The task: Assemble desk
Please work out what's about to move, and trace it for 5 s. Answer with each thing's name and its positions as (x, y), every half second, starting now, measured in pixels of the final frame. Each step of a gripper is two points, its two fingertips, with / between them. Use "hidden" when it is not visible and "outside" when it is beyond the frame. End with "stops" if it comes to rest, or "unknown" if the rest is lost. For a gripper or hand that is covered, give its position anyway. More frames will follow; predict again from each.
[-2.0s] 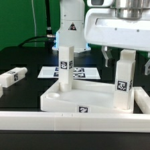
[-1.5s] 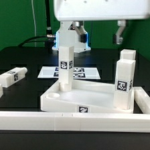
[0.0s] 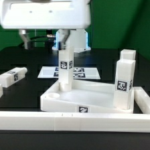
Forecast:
white desk leg: (13, 76) (13, 76) (13, 76) (13, 76) (13, 76) (13, 76) (13, 76) (13, 76) (13, 76) (14, 75) (14, 62)
gripper: (32, 49)/(59, 50) outside/(23, 56) outside/(23, 59) (2, 66)/(24, 66) outside/(20, 69) outside/(18, 69) outside/(13, 71) outside/(13, 74) outside/(14, 80) (2, 79)/(11, 80) (4, 62)/(14, 63)

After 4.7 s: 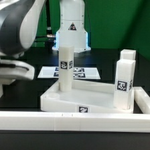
white desk leg: (14, 75) (14, 53) (13, 56) (16, 56) (24, 57) (30, 59) (34, 62) (40, 65) (50, 68) (56, 69) (53, 69)
gripper: (3, 78)/(12, 79) (3, 55)/(13, 55) (2, 57)/(13, 58) (7, 52)/(18, 53) (13, 48)/(25, 49) (17, 49)/(30, 50) (27, 47)/(41, 48) (39, 49)/(52, 51) (44, 53)/(57, 55) (50, 55)/(63, 56) (48, 55)/(61, 56)

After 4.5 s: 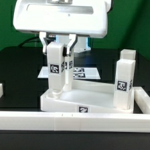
white desk leg: (56, 69) (53, 69) (50, 69) (51, 74) (50, 75) stops
white desk top with attached legs: (89, 95) (89, 95) (88, 96) (87, 95) (85, 95) stops
gripper: (50, 55)/(63, 56) (48, 55)/(61, 56) (44, 55)/(57, 57) (46, 60)/(59, 62) (45, 61)/(58, 63) (35, 57)/(64, 61) (29, 49)/(59, 52) (31, 54)/(60, 57) (30, 57)/(59, 59) (38, 58)/(61, 60) (43, 58)/(56, 59)

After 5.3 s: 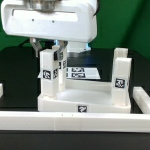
white desk leg: (49, 75) (50, 75) (52, 75) (51, 75) (51, 75) (51, 75) (52, 75) (52, 75) stops
gripper: (43, 58)/(55, 60) (46, 58)/(53, 61) (49, 58)/(52, 62) (45, 57)/(57, 64) (39, 59)/(64, 63) (37, 60)/(67, 61) (42, 61)/(61, 60) (45, 60)/(58, 60) (43, 60)/(55, 62) (45, 60)/(52, 63) (46, 59)/(51, 64)

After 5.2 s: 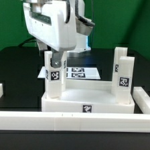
white desk leg: (53, 76) (53, 76) (53, 76) (53, 76) (53, 76) (51, 76) (50, 76) (49, 76) stops
white desk top with attached legs: (87, 94) (87, 94) (87, 94) (87, 94) (87, 94) (85, 95) (83, 95) (83, 95) (84, 95) (84, 97) (85, 97)
gripper: (45, 59)/(55, 66) (44, 61)/(67, 66) (40, 63)/(69, 65) (38, 65)/(68, 65) (42, 66)/(59, 65) (45, 65)/(58, 65) (44, 65)/(57, 66) (46, 65)/(56, 67) (48, 65)/(54, 68) (48, 66)/(49, 68) (48, 66)/(52, 71)

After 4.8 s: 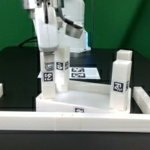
white desk leg: (48, 76) (48, 76) (48, 76) (48, 76) (48, 76) (48, 77) (45, 77) (45, 77) (46, 76) stops
gripper: (48, 65)/(50, 70) (43, 66)/(57, 72) (39, 66)/(62, 71) (35, 68)/(65, 70) (36, 68)/(60, 68) (42, 69)/(55, 69) (39, 68)/(51, 69) (39, 68)/(47, 70) (43, 67)/(47, 70) (43, 66)/(49, 71) (38, 66)/(58, 72)

